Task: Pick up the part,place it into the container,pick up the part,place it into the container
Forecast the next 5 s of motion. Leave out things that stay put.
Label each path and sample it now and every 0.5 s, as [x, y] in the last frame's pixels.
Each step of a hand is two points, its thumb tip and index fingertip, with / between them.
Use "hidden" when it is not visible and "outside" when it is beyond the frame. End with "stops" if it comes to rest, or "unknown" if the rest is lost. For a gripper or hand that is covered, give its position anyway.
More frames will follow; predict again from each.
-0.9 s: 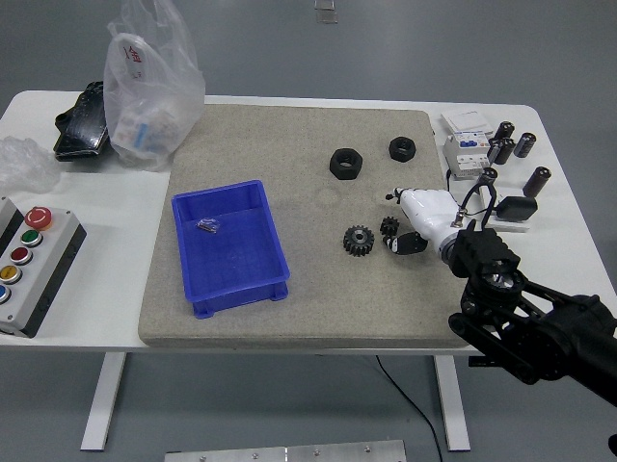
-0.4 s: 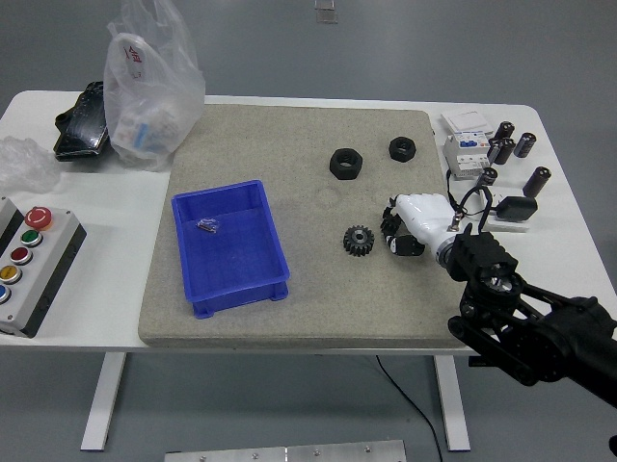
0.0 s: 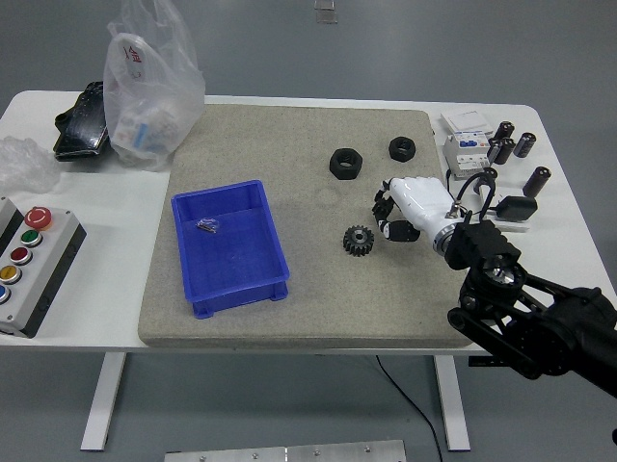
small black gear: [381, 210] [263, 219] [251, 242] [256, 247] [255, 278] [255, 278] [255, 278] [255, 278] [255, 278] hidden hidden
large black gear: [359, 241] hidden hidden hidden hidden [359, 241] [359, 241] [356, 233] [299, 216] [247, 230] [238, 255]
white and black robot hand: [379, 221]/[376, 199] [264, 231]/[254, 209] [251, 253]/[239, 232] [258, 258]/[246, 239] [281, 246]/[263, 208] [350, 238]/[346, 192] [345, 260]/[348, 212] [345, 254]/[350, 215] [292, 236]/[292, 198] [244, 254]/[237, 213] [239, 274]/[229, 238]

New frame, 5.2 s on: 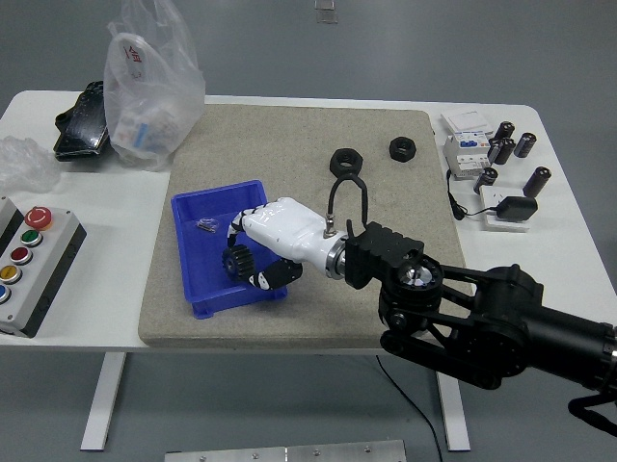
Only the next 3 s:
large black gear: [238, 262] [226, 219] [226, 222] [229, 234] [233, 249] [235, 259] [235, 261]
white and black robot hand: [241, 276]/[230, 244] [243, 249]/[230, 204] [339, 199]/[341, 163] [403, 199]/[412, 173] [423, 191]/[430, 179] [438, 178]/[438, 170] [435, 166]/[432, 159]

